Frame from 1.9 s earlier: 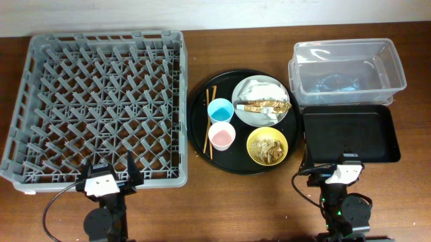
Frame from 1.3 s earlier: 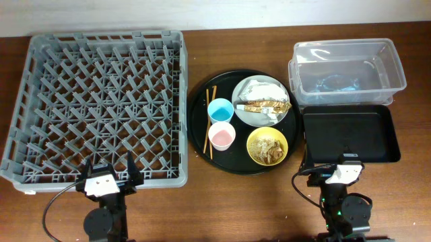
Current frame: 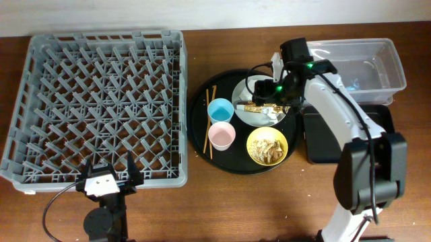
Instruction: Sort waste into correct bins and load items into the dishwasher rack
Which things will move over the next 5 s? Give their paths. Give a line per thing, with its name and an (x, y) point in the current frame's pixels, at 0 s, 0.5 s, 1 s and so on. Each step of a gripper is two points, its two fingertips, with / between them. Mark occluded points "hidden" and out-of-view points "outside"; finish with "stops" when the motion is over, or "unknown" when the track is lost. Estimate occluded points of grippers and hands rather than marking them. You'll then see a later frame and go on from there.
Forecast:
crumpled white napkin: (263, 93) (261, 92) (260, 91) hidden (286, 77) (320, 77) stops
gold wrapper: (265, 107) (263, 106) (262, 106) (261, 106) (261, 107) (261, 107) (261, 107) (273, 103) (334, 76) (341, 65) (341, 65)
robot's right gripper: (253, 100)/(277, 100) (255, 108)/(269, 111) (257, 81)/(275, 84) (254, 92)/(267, 94) (295, 47)/(296, 47) (307, 41)/(334, 50) (251, 108)/(269, 95) (261, 97)/(261, 97) (340, 57)/(346, 63) (284, 73)/(314, 83) (241, 138)/(258, 141)

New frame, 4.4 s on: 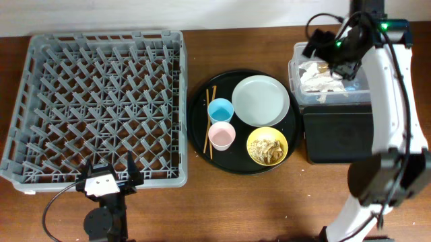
yellow bowl: (267, 146) (267, 146) (269, 145) (292, 126) (317, 114) (335, 108) (340, 107) (320, 119) (273, 144) (265, 145) (265, 145)
food scraps: (267, 151) (267, 151) (269, 150) (293, 129) (324, 122) (335, 130) (338, 134) stops
robot's right gripper: (301, 56)/(330, 70) (242, 130)/(261, 132) (249, 141)/(252, 141) (254, 132)/(255, 132) (311, 104)/(311, 104) (344, 100)/(344, 100) (356, 104)/(356, 104) (297, 108)/(297, 108) (254, 144)/(256, 144) (233, 122)/(249, 121) (228, 129)/(245, 128)

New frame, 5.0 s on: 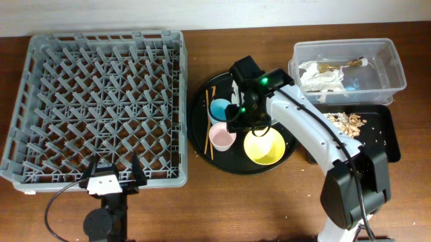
pink cup: (222, 136) (222, 136) (224, 136) (203, 123) (182, 110) (163, 101) (145, 94) (156, 117) (161, 137) (161, 141) (162, 145)
robot's left gripper: (96, 158)/(132, 152) (105, 123)/(141, 122) (130, 116)/(157, 113) (165, 96)/(171, 102) (180, 107)/(180, 106) (184, 107)/(184, 106) (138, 87)/(143, 83) (145, 119)/(167, 118) (152, 142)/(173, 142) (148, 144)/(170, 144) (151, 114)/(184, 114)
robot's right gripper: (228, 129)/(245, 128) (228, 127)/(244, 125) (230, 143)/(239, 141) (240, 95)/(241, 95) (193, 102)/(193, 102) (183, 102)/(187, 100) (227, 92)/(245, 96) (238, 99)/(261, 103) (241, 101)/(264, 104) (241, 101)/(265, 105) (238, 97)/(261, 99)

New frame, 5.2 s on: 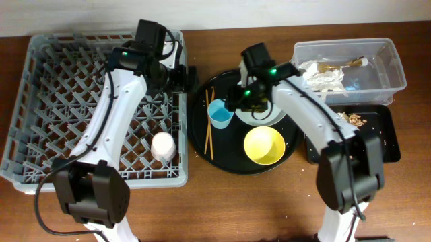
yellow bowl: (265, 145) (265, 145) (265, 145) (265, 145) (265, 145) (265, 145) (265, 145) (265, 145) (265, 145) (265, 145) (248, 145)
blue cup: (220, 113) (226, 83) (213, 67) (196, 65) (163, 92) (158, 99) (162, 100) stops
wooden chopstick: (209, 120) (231, 122) stops
robot's left gripper: (167, 86)/(198, 84) (180, 76)/(198, 71) (203, 69)/(203, 71) (205, 70)/(204, 71) (144, 99)/(164, 97) (145, 100)/(165, 102) (151, 108)/(178, 110) (188, 94)/(216, 100) (200, 96)/(227, 102) (203, 89)/(228, 92) (209, 97)/(234, 101)
robot's right gripper: (226, 106)/(243, 107) (238, 86)/(239, 86) (214, 63)/(214, 63) (204, 71)/(209, 71) (225, 85)/(244, 88) (229, 88)/(250, 92) (229, 89)/(251, 92) (274, 111)/(303, 116) (277, 134)/(294, 136) (276, 143)/(283, 144) (269, 125)/(277, 127)

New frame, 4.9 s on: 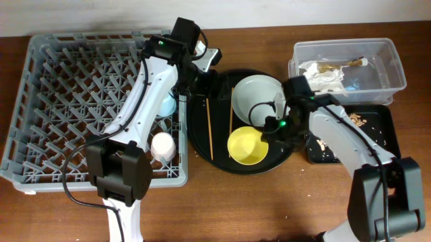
yellow bowl: (248, 145) (248, 145) (244, 145) (167, 44) (149, 40) (152, 54) (162, 64) stops
pale grey plate: (261, 101) (261, 101) (261, 101) (261, 101) (261, 101) (261, 101) (261, 101) (261, 101) (262, 102) (265, 105) (187, 63)
robot's left gripper: (205, 93)/(230, 96) (221, 128)/(243, 134) (226, 143)/(229, 143) (160, 45)/(160, 45) (131, 43)/(131, 43) (145, 53)/(147, 54) (167, 54)/(185, 63) (234, 85)/(254, 93) (235, 94)/(247, 97) (241, 96)/(241, 96) (163, 26)/(163, 26)
robot's right gripper: (262, 139)/(269, 139) (295, 114)/(304, 118) (295, 114)/(304, 118) (296, 114)/(305, 118) (296, 115)/(305, 118) (296, 115)/(305, 118) (296, 115)/(305, 118) (293, 113)/(308, 119) stops

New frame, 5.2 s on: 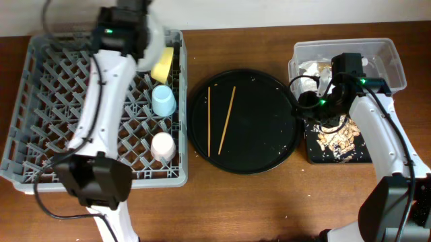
pale grey plate: (148, 42) (131, 50) (131, 65) stops
wooden chopstick: (227, 120) (227, 120) (227, 120) (227, 120) (227, 120) (227, 120) (186, 89) (154, 89) (142, 121) (146, 124) (146, 124)
robot's left gripper: (111, 24)/(111, 24) (96, 35)/(96, 35) (121, 37)/(145, 45) (200, 76)/(219, 82) (221, 118)/(233, 123) (222, 128)/(228, 131) (228, 106)/(228, 106) (129, 105)/(129, 105) (129, 111)/(146, 111) (193, 103)/(210, 107) (202, 116)/(214, 119)

